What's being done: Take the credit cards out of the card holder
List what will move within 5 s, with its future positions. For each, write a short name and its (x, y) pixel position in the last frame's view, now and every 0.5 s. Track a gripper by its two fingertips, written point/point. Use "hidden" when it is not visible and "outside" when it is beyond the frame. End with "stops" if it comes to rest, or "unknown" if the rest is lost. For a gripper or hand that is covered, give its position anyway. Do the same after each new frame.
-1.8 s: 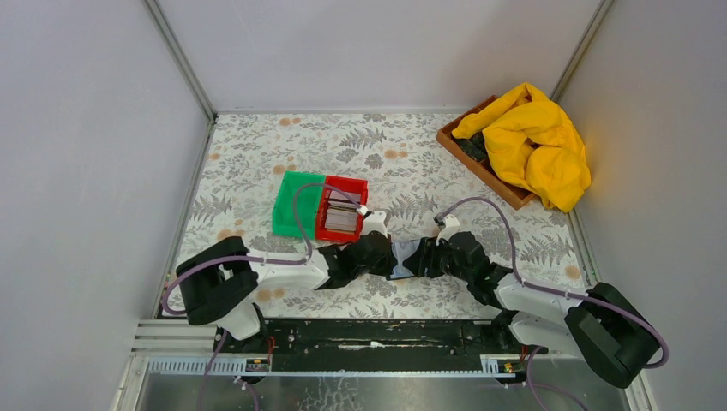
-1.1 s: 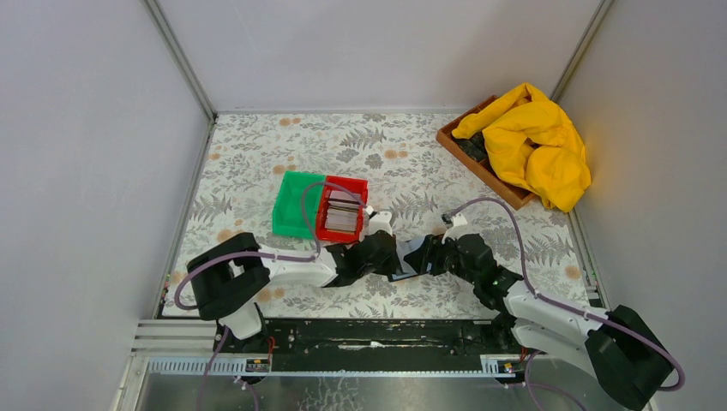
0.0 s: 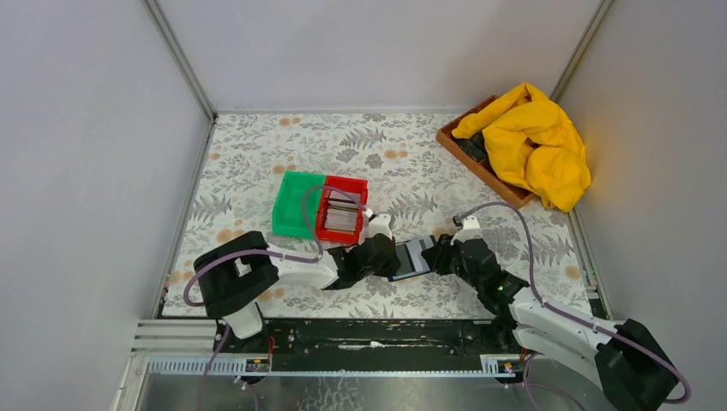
robot's left gripper: (400, 263)/(400, 263) (407, 261)/(407, 261) (403, 262)/(415, 261) (412, 259)/(422, 257) (413, 257)/(419, 256) (414, 255)/(420, 254) (415, 253)/(421, 251) (422, 248)/(427, 246) (423, 250)/(427, 248) (411, 252)/(415, 251) (406, 249)/(407, 249)
robot's right gripper: (423, 252)/(428, 251) (435, 251)/(435, 251) (441, 253)/(441, 253) (439, 253)/(439, 253) (437, 253)/(437, 253) stops

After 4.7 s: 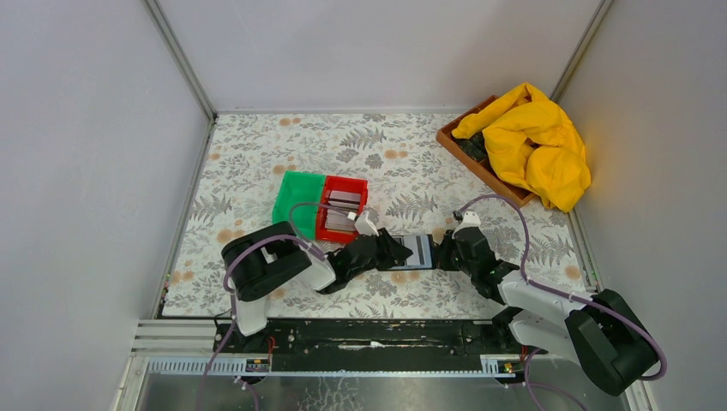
white card with black stripe: (416, 251) (417, 251) (417, 251) (416, 251) (414, 251) (412, 251) (410, 252) (407, 251) (402, 249) (398, 246) (394, 244)
robot's left gripper: (406, 250)/(410, 249) (406, 251)/(409, 249) (400, 247)/(407, 245) (402, 248)/(409, 246) (406, 249)/(412, 248) (405, 251)/(408, 250) (403, 251)/(408, 249) (404, 251)/(404, 251) (401, 249)/(401, 249) (391, 246)/(391, 246) (381, 238)/(381, 238)

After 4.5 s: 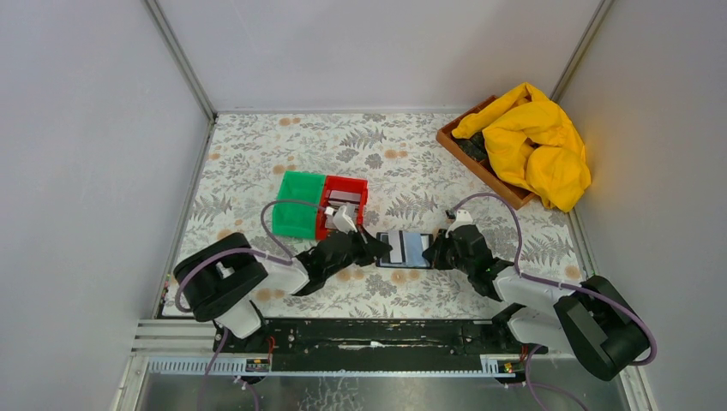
white card with black stripe: (398, 246) (394, 244) (391, 241) (399, 246) (394, 242) (396, 246) (399, 249) (401, 252) (398, 265) (396, 277) (396, 279)
robot's left gripper: (391, 245)/(391, 245) (380, 239)/(380, 239) (382, 241)/(382, 241) (392, 247)/(392, 247) (386, 244)/(386, 244) (387, 247)/(387, 247) (390, 249)/(390, 249) (392, 249)/(392, 249) (393, 250)/(395, 256) (396, 273)/(397, 276) (395, 272)/(395, 277)
robot's right gripper: (424, 253)/(424, 253) (420, 252)/(420, 252) (408, 258)/(413, 249) (404, 264)/(407, 255) (410, 262)/(416, 253) (407, 263)/(411, 255) (406, 260)/(408, 256) (407, 261)/(407, 261) (407, 276)/(407, 276) (407, 286)/(407, 286) (406, 288)/(406, 288)

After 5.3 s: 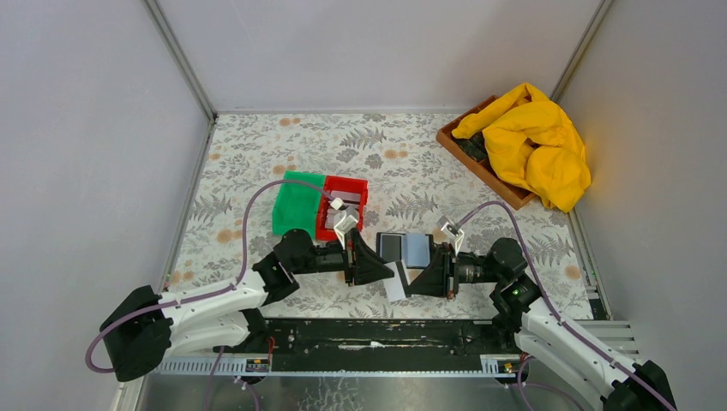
white card with black stripe: (396, 280) (395, 274) (336, 207) (335, 196) (346, 194) (346, 199) stops
robot's left gripper: (395, 271)/(396, 274) (393, 267)/(393, 267) (331, 204)/(331, 204) (330, 190)/(330, 190) (342, 189)/(342, 189) (347, 187)/(349, 186) (328, 184)/(340, 179) (329, 193)/(333, 192) (382, 236)/(382, 236) (383, 257)/(383, 257) (386, 256)/(386, 256)
robot's right gripper: (405, 289)/(405, 289) (405, 292)/(404, 285) (405, 287)/(408, 274) (404, 289)/(409, 277) (404, 289)/(409, 278) (404, 290)/(409, 278) (404, 290)/(409, 279) (406, 277)/(412, 271) (402, 257)/(402, 257) stops

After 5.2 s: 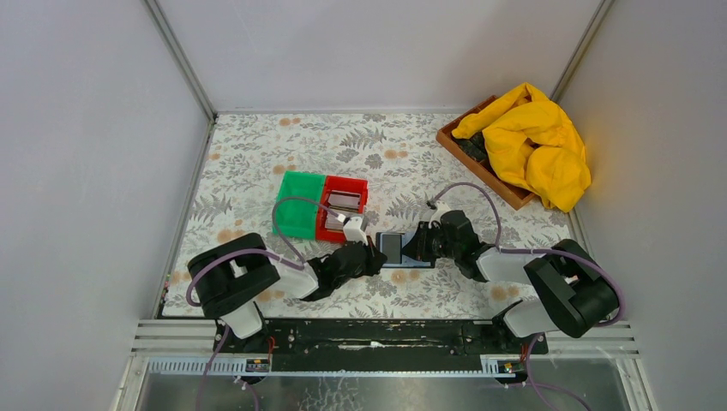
dark grey card: (391, 249) (391, 249) (391, 248) (392, 248) (392, 248) (395, 247) (396, 246) (397, 245) (400, 245) (404, 245) (406, 245)

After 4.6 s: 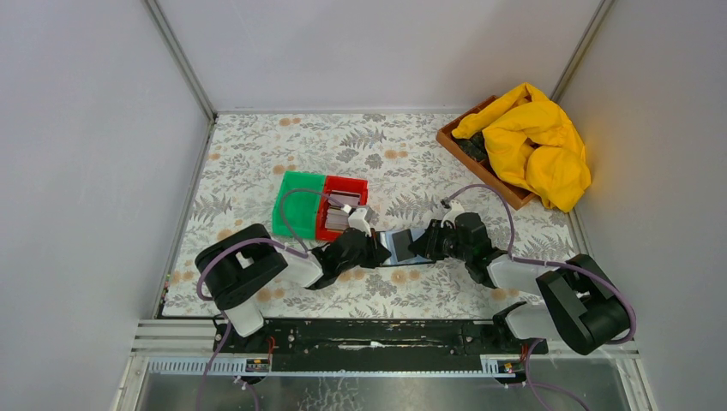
robot's left gripper: (391, 253)/(391, 253) (392, 253)/(392, 253) (393, 253)/(393, 253) (394, 253)/(394, 253) (395, 253)/(395, 253) (393, 255)/(393, 255) (405, 240)/(405, 240) (405, 254)/(405, 254) stops
robot's right gripper: (410, 245)/(412, 245) (412, 245)/(412, 245) (415, 244)/(416, 244) (418, 242)/(419, 242) (422, 239)/(424, 240) (421, 240)/(429, 240) (426, 242)/(428, 242) (427, 242)/(428, 242) (423, 239)/(431, 240) (420, 242)/(427, 242) (420, 241)/(420, 241)

